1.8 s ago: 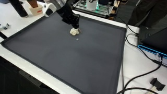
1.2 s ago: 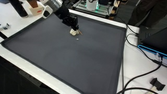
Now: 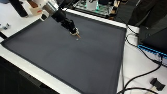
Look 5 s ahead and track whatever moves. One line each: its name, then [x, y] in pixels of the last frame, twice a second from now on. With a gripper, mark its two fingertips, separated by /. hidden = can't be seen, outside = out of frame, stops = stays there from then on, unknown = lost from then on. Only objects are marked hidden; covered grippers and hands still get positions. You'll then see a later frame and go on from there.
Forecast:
thin wooden stick: [78, 35] [76, 36] [76, 36] [76, 36] [77, 35] [78, 31] [77, 27] [75, 23] [72, 21] [71, 20] [70, 20]
gripper: [75, 32]/[76, 32] [73, 33]/[74, 33] [73, 33]/[73, 33] [73, 33]/[73, 33] [74, 32]/[74, 32] [74, 29]/[75, 28] [73, 24]/[73, 24] [71, 19]/[72, 19] [69, 16]/[70, 16] [67, 15]/[69, 15] [67, 15]/[69, 15]

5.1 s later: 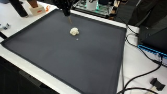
thin wooden stick: [70, 20] [68, 21] [69, 23] [70, 25] [70, 26] [71, 27] [72, 28] [72, 28] [73, 29] [73, 29] [71, 27]
gripper: [67, 15]/[69, 15] [66, 17]/[67, 17] [65, 20]/[67, 20] [65, 21]/[67, 21] [67, 23]/[69, 23] [68, 24]/[70, 24] [69, 25]/[70, 25] [69, 26]/[71, 26] [70, 26]/[71, 26] [70, 26]/[71, 26] [68, 24]/[70, 24]

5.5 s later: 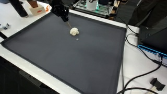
thin wooden stick: [69, 24] [67, 21] [66, 21] [63, 22] [59, 23] [59, 24] [60, 25] [61, 26] [62, 27] [63, 27] [63, 28]
gripper: [66, 21]/[67, 21] [63, 17]/[65, 17] [63, 17]/[65, 17] [61, 18]/[62, 18] [58, 19]/[59, 20] [58, 20]/[60, 22] [60, 21]/[61, 23] [61, 23]/[62, 24] [63, 24]/[64, 26] [64, 25]/[65, 27] [64, 26]/[65, 27]

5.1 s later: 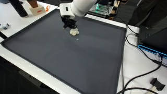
thin wooden stick: [63, 28] [63, 28] [63, 27] [64, 26] [66, 24] [67, 22] [68, 22] [69, 22] [74, 23] [78, 23] [82, 23]
gripper: [65, 26]/[66, 27] [64, 26]/[65, 27] [62, 24]/[64, 25] [64, 22]/[66, 23] [65, 20]/[67, 20] [66, 18]/[68, 18] [67, 17]/[68, 17] [67, 18]/[69, 18] [73, 19]/[74, 19] [77, 19]/[78, 19] [79, 20]/[80, 19]

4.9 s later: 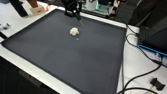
thin wooden stick: [81, 23] [83, 22] [84, 23] [84, 24] [84, 25] [83, 26] [82, 26] [81, 26] [79, 24] [77, 22] [74, 18]
gripper: [78, 20]/[80, 19] [80, 20]/[81, 19] [80, 21]/[82, 19] [80, 22]/[81, 20] [80, 23]/[81, 22] [79, 23]/[80, 22] [78, 24]/[79, 23] [77, 23]/[78, 22] [75, 22]/[76, 21] [73, 19]/[75, 18] [70, 14]/[72, 13]

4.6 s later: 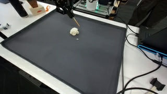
thin wooden stick: [76, 21] [74, 17] [72, 15] [72, 15] [71, 15] [71, 19] [71, 24] [71, 25] [71, 25] [72, 26] [73, 26]
gripper: [73, 18]/[74, 17] [70, 13]/[71, 12] [69, 10]/[71, 9] [69, 10]/[71, 9] [69, 10]/[71, 9] [68, 16]/[70, 15] [69, 20]/[71, 20] [68, 21]/[70, 21] [69, 22]/[70, 22] [70, 22]/[71, 22] [70, 23]/[72, 22]

